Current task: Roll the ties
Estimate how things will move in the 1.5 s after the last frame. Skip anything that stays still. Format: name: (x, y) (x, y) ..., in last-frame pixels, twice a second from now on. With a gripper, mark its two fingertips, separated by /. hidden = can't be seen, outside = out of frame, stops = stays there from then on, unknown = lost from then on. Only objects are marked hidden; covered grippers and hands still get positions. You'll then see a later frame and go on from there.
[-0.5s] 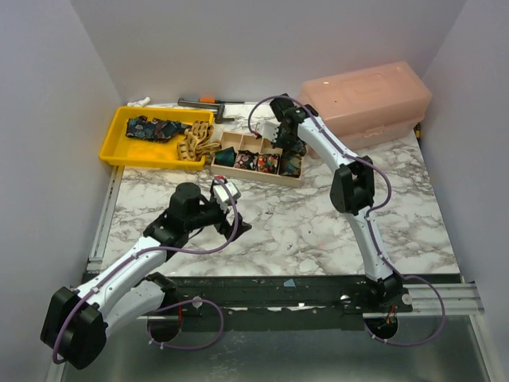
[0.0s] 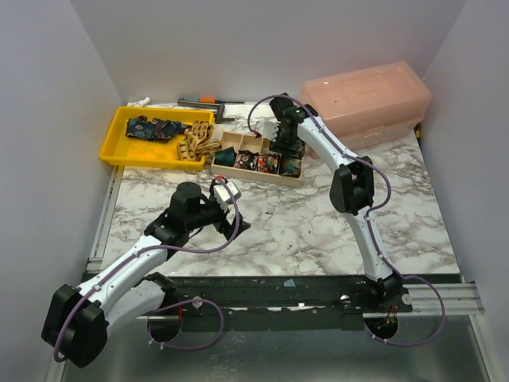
robot's left gripper: (237, 201)/(251, 225) (235, 197)/(250, 219) (208, 144)/(232, 156) (164, 150)/(189, 149)
robot's right gripper: (294, 156)/(297, 143) (289, 141)/(294, 125) (289, 98)/(313, 77) (347, 148)/(375, 143)

